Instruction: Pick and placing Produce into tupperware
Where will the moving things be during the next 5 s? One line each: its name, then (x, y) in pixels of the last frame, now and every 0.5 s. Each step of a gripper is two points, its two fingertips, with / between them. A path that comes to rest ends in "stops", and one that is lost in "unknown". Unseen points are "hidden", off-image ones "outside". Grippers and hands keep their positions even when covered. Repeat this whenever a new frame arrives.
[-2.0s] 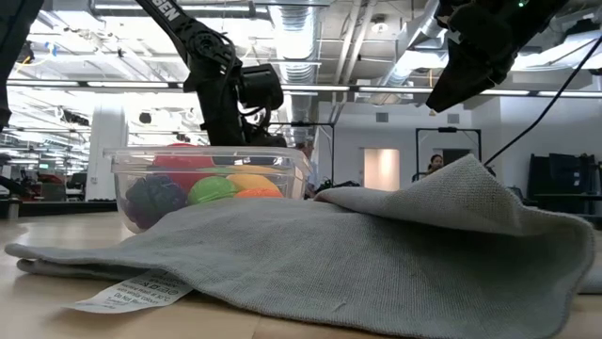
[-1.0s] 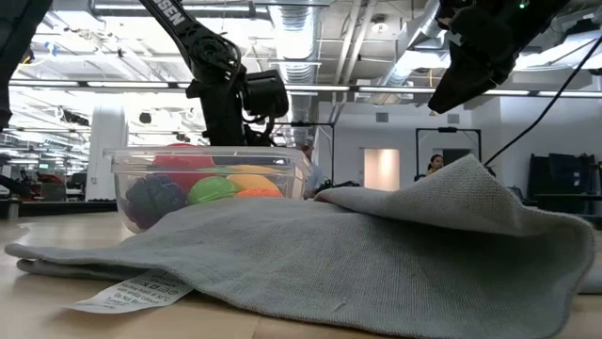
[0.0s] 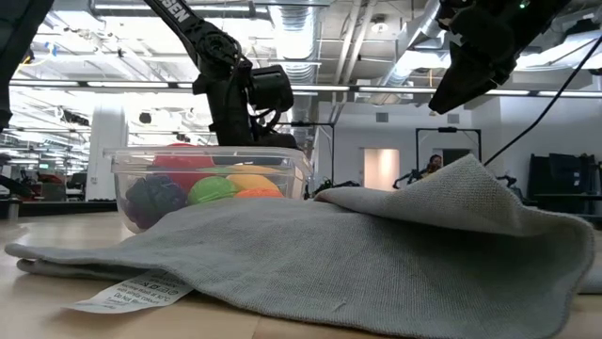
robot's left gripper: (238, 214)/(274, 205) (245, 211)/(284, 200) (249, 209)/(290, 198) (245, 210)/(287, 199) (248, 209)/(285, 200) (248, 209)/(285, 200) (252, 209)/(281, 201) (255, 208)/(280, 202) (253, 209)/(278, 203) (254, 200)/(275, 194) (256, 198)/(275, 193)

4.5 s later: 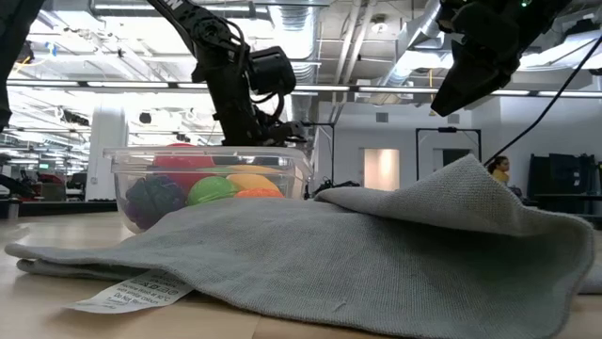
robot's left gripper: (254, 200)/(275, 194) (256, 198)/(275, 193) (248, 208)/(284, 199) (247, 210)/(285, 203) (251, 219)/(289, 210) (251, 218)/(286, 211) (254, 218)/(280, 213) (255, 218)/(282, 213) (258, 217)/(285, 211) (263, 196)/(290, 189) (269, 146)/(292, 135)

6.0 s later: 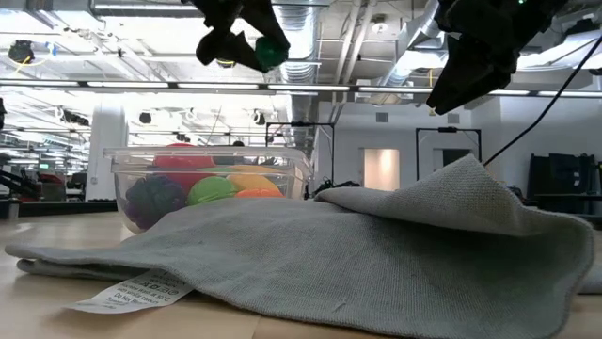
dark green toy vegetable: (271, 52) (267, 31) (261, 46) (256, 71) (264, 98) (269, 119) (272, 130) (274, 135) (274, 135) (269, 167) (269, 167)
robot's left gripper: (269, 69)/(286, 49) (270, 48)/(281, 27) (263, 47)/(268, 28) (266, 88)/(265, 72) (276, 112)/(273, 97) (280, 133)/(275, 121) (283, 152)/(277, 140) (285, 153)/(281, 140) (285, 153)/(280, 138) (285, 153)/(280, 135) (281, 154)/(275, 135)
robot's right gripper: (429, 105)/(438, 112) (427, 103)/(436, 111) (426, 102)/(436, 110) (420, 95)/(430, 106) (426, 88)/(436, 102) (432, 82)/(441, 98) stops

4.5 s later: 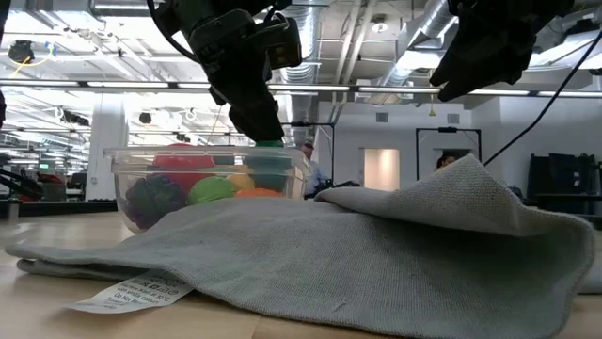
robot's left gripper: (285, 153)/(280, 135) (281, 154)/(275, 135) (269, 97)/(264, 76) (234, 44)/(234, 19) (221, 35)/(220, 18) outside outside outside outside outside outside
robot's right gripper: (433, 83)/(441, 98) (433, 83)/(441, 98) (433, 84)/(441, 99) (434, 85)/(440, 98) (425, 95)/(431, 102) outside/(395, 21) outside outside outside outside outside

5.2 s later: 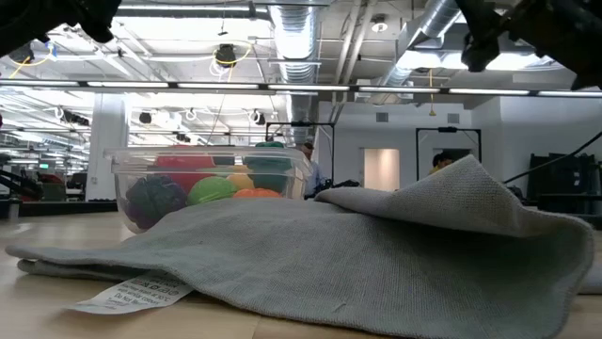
robot's left gripper: outside (148, 8)/outside (150, 14)/outside (150, 15)/outside (152, 18)/outside (155, 27)/outside (162, 59)/(150, 38) (162, 87)/(145, 72) (152, 79)/(117, 67) stops
robot's right gripper: outside outside/(444, 29) outside outside outside (528, 36)/(492, 70) (510, 72)/(481, 98) (507, 100)/(480, 124) (519, 99)/(486, 122) (555, 87)/(506, 108) (513, 87)/(479, 102)

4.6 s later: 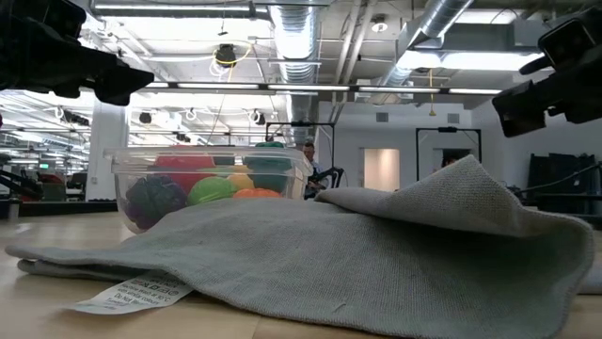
robot's right gripper: (540, 91)/(497, 110) (512, 84)/(479, 99) stops

